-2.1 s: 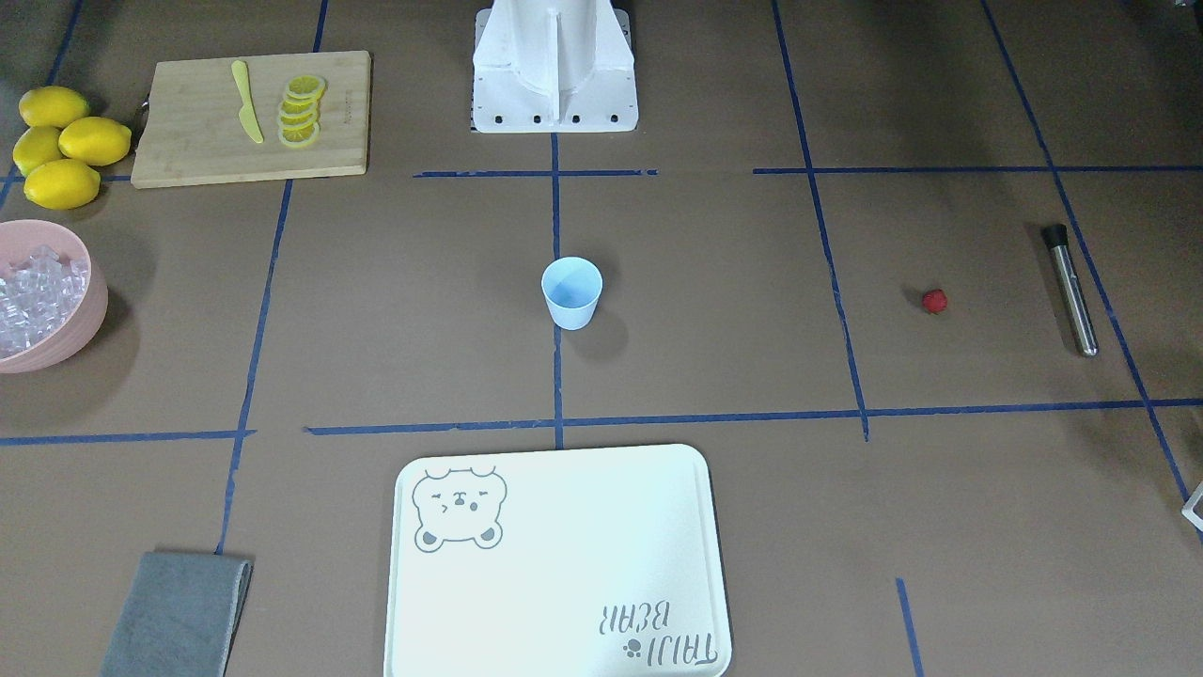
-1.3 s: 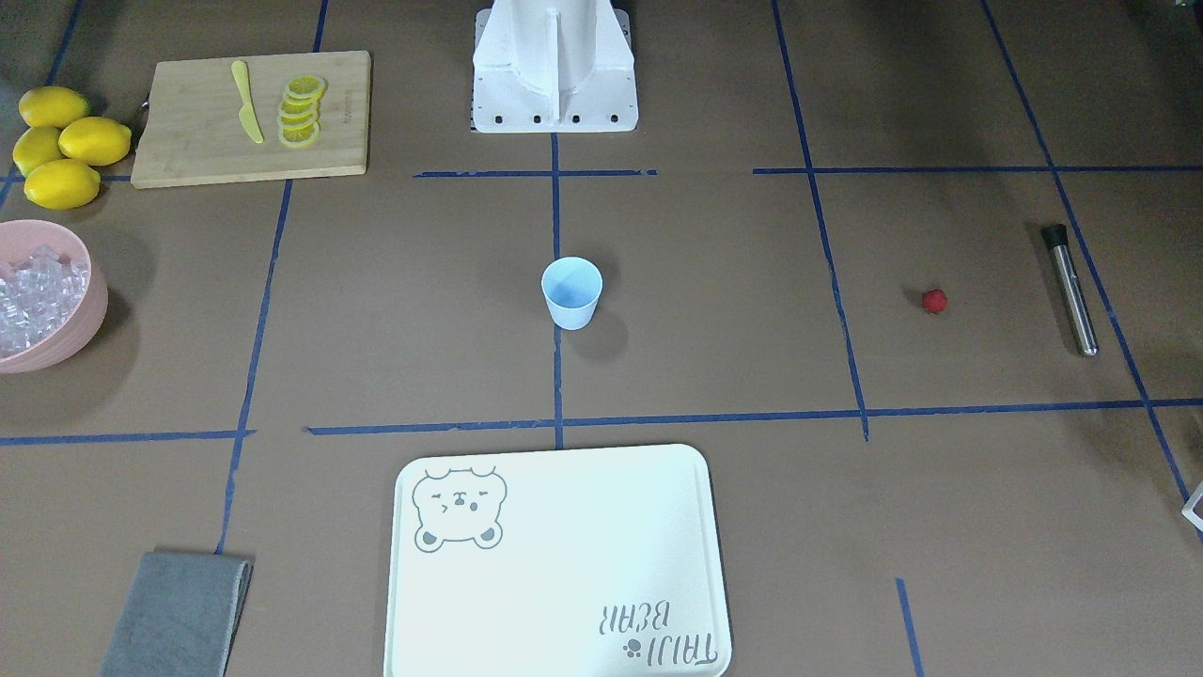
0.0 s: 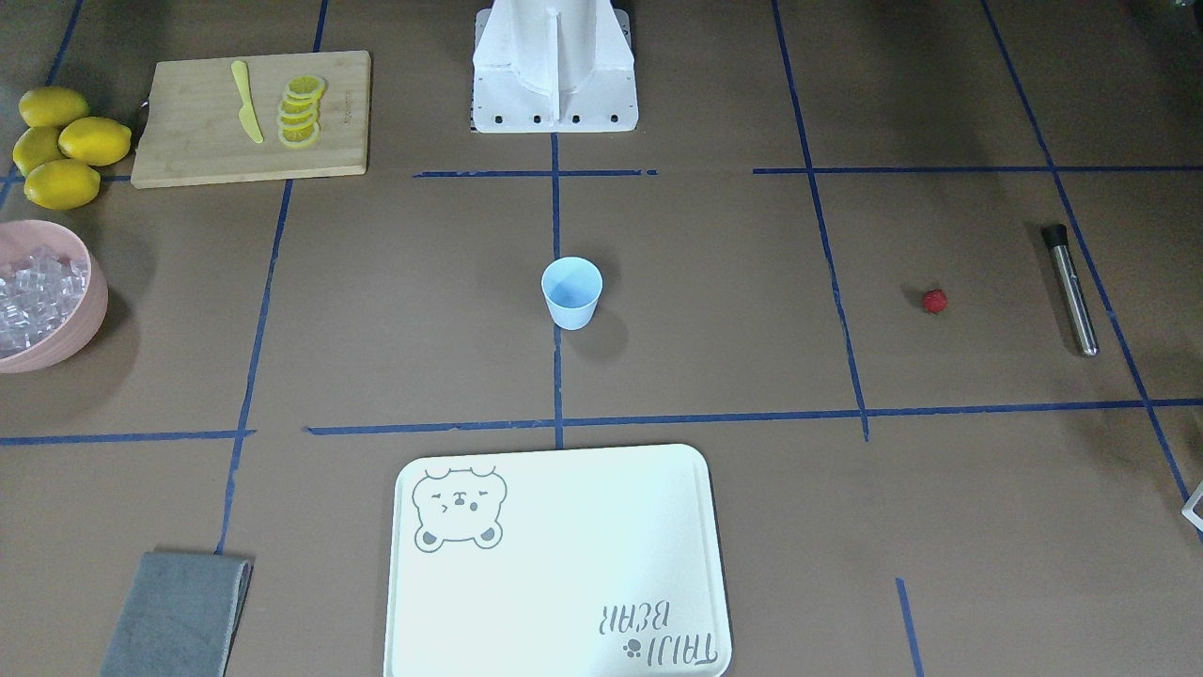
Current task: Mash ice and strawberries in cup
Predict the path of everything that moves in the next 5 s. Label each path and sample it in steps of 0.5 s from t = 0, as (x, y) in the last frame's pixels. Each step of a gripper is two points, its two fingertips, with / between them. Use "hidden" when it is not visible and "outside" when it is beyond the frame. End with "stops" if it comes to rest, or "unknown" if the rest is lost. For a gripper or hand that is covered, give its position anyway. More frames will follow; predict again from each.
robot's right gripper: outside outside outside outside outside (1, 268)/outside (6, 270)/outside (8, 276)/outside stops

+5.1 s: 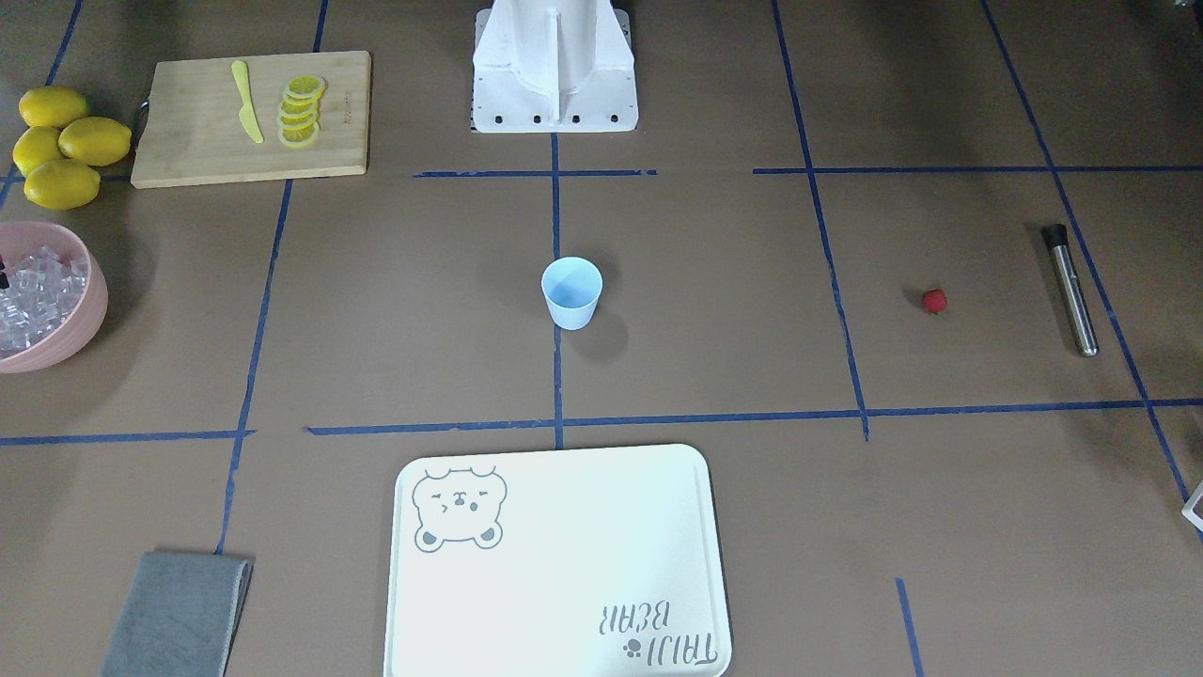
clear ice cube: hidden hidden hidden hidden hidden hidden (157, 262) (391, 265) (554, 269) (565, 276) hidden
robot's right gripper: (6, 281)/outside (7, 280)/outside (7, 281)/outside (2, 282)/outside outside outside (194, 259)/(172, 265) (439, 249)/(420, 251) (578, 261)/(561, 262) (580, 268)/(563, 268) (582, 270)/(565, 270)

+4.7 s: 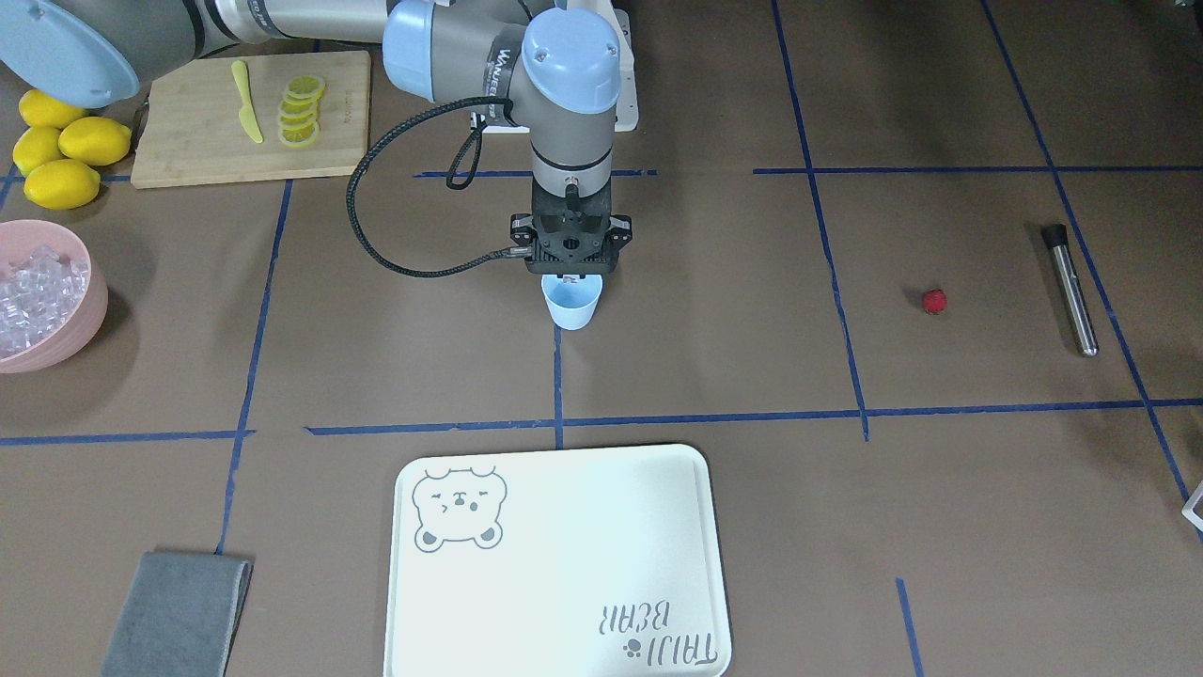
robot's right gripper: (579, 270)/(562, 270) (582, 270)/(566, 270) (594, 269)/(553, 270) (603, 267)/(544, 268) (598, 256)/(523, 260) (423, 200)/(339, 210) (207, 191)/(118, 202) (55, 218)/outside (18, 253)/outside (45, 267)/outside (52, 273)/outside

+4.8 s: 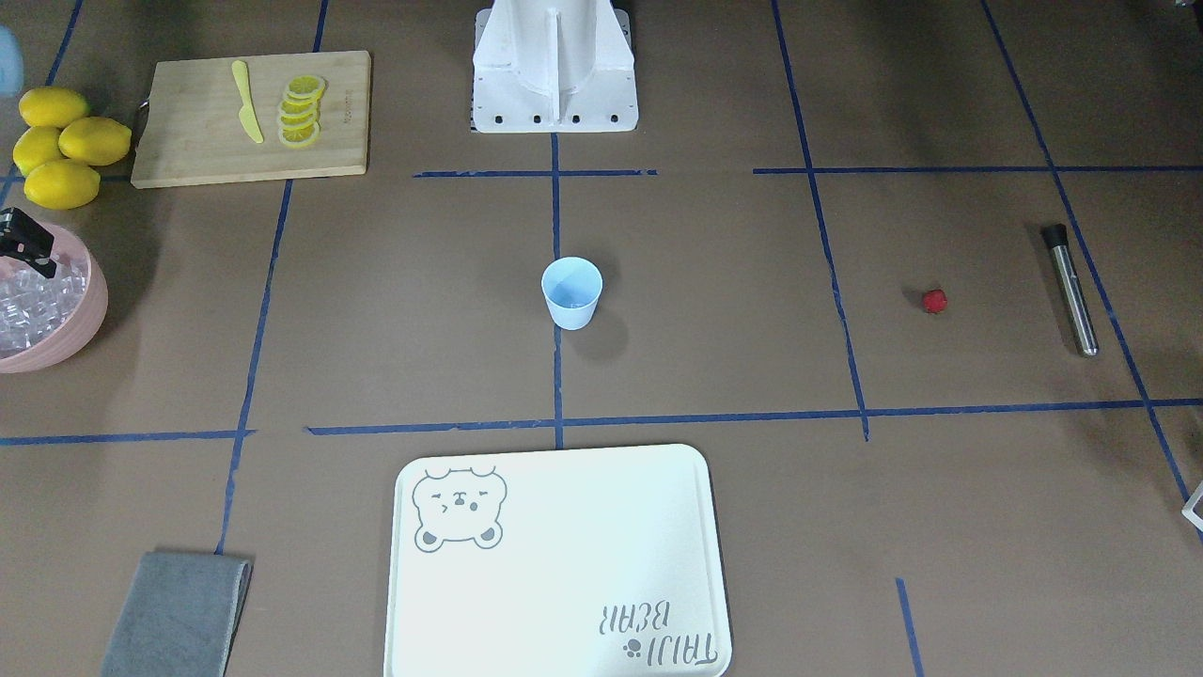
clear ice cube: (26, 282) (26, 282) (26, 282) (26, 282) (26, 282) (23, 272) (17, 250) (38, 233) (195, 242) (321, 251) (414, 260)
robot's right gripper: (52, 272)/outside (51, 275)/outside (51, 275)/(1, 282) (53, 275)/(3, 282) (56, 274)/(7, 281) (54, 274)/(12, 280) (41, 268)/(23, 271) (38, 225)/(19, 229) (176, 251)/(156, 255) (409, 235)/(390, 237) (541, 239)/(524, 240)

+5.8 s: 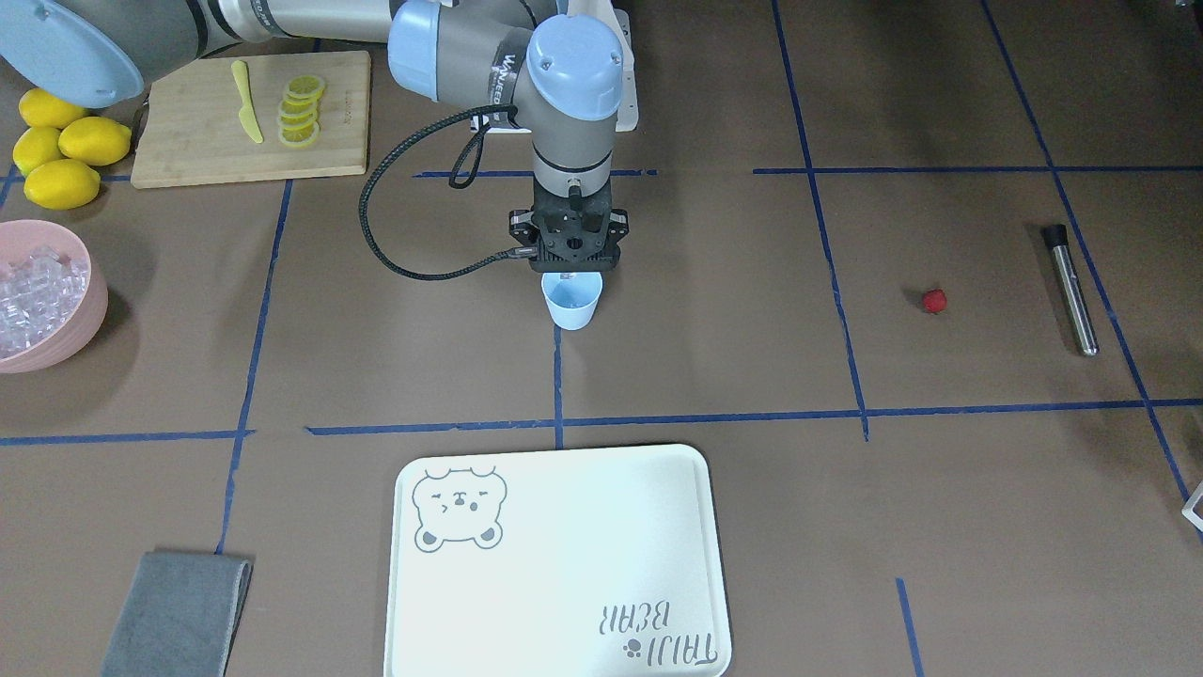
robot's right gripper: (574, 262)/(558, 262) (579, 262)/(555, 262) (599, 257)/(539, 257) (588, 257)/(515, 258) (421, 237)/(339, 245) (174, 233)/(79, 245) (44, 238)/outside (8, 274)/outside (14, 299)/outside (39, 301)/outside (41, 304)/outside

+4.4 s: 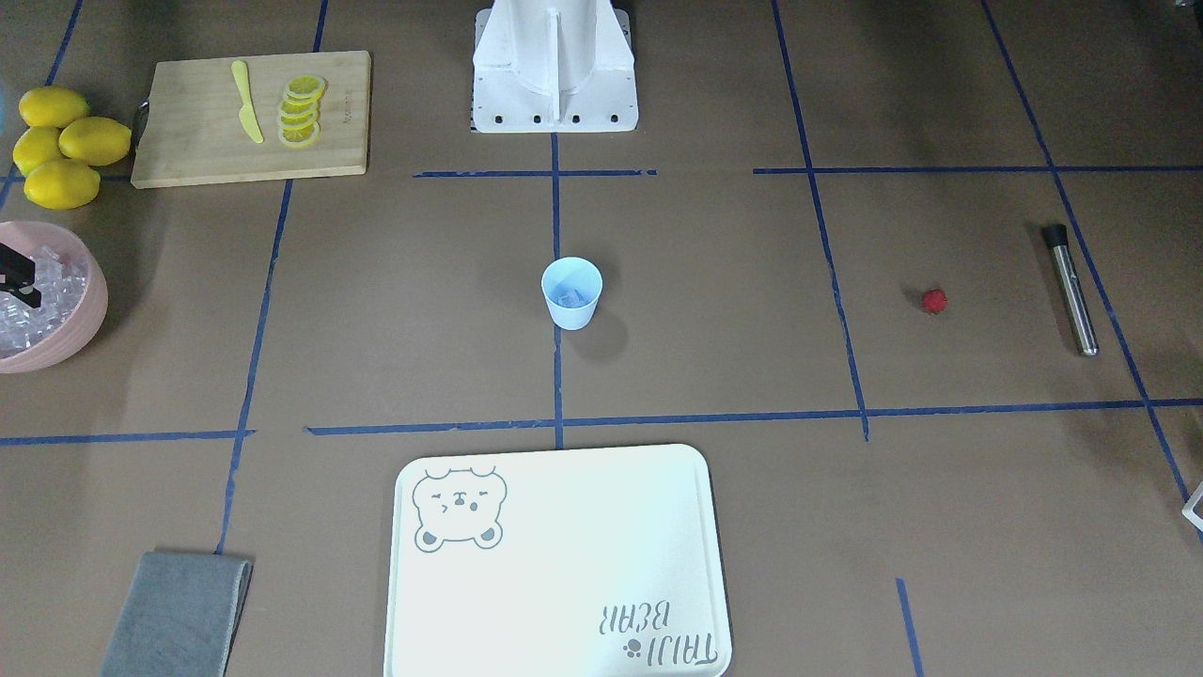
clear ice cube: (17, 314) (17, 314) (17, 314) (17, 314) (17, 314) (15, 312) (6, 299) (50, 279) (112, 257) (254, 257) (422, 264)
robot's right gripper: (38, 301)/outside (39, 303)/outside (47, 305)/outside (45, 303)/outside (43, 303)/outside (33, 305)/outside (23, 297)/(3, 302) (15, 247)/outside (102, 244)/(78, 249) (338, 221)/(317, 224) (511, 232)/(491, 232)

